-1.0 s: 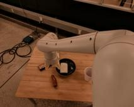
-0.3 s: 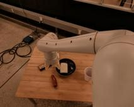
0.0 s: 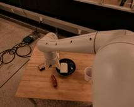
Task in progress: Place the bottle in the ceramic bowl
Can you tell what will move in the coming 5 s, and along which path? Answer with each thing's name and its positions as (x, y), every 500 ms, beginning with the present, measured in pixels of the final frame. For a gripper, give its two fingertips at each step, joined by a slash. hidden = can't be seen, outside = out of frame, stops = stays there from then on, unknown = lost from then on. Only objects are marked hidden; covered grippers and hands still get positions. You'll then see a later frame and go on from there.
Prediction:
clear plastic bottle: hidden hidden hidden hidden (54, 55) hidden hidden hidden hidden (57, 54) (63, 61)
robot's right gripper: (47, 70)/(60, 69) (47, 70)/(60, 69) (47, 70)/(60, 69) (46, 68)/(58, 67) (47, 62)/(58, 60) (49, 56)/(59, 54) (50, 56)/(59, 53) (50, 56)/(59, 53) (53, 56)/(56, 55) (56, 56)/(56, 56) (62, 60)/(63, 60)

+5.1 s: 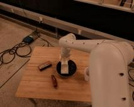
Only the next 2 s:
clear plastic bottle: (65, 62) (68, 67) (67, 68) (68, 68) (69, 69)
robot's right gripper: (64, 61)/(64, 61) (68, 65)/(68, 65) (63, 68)/(70, 67) (61, 67)/(74, 66) (61, 67)/(74, 66)

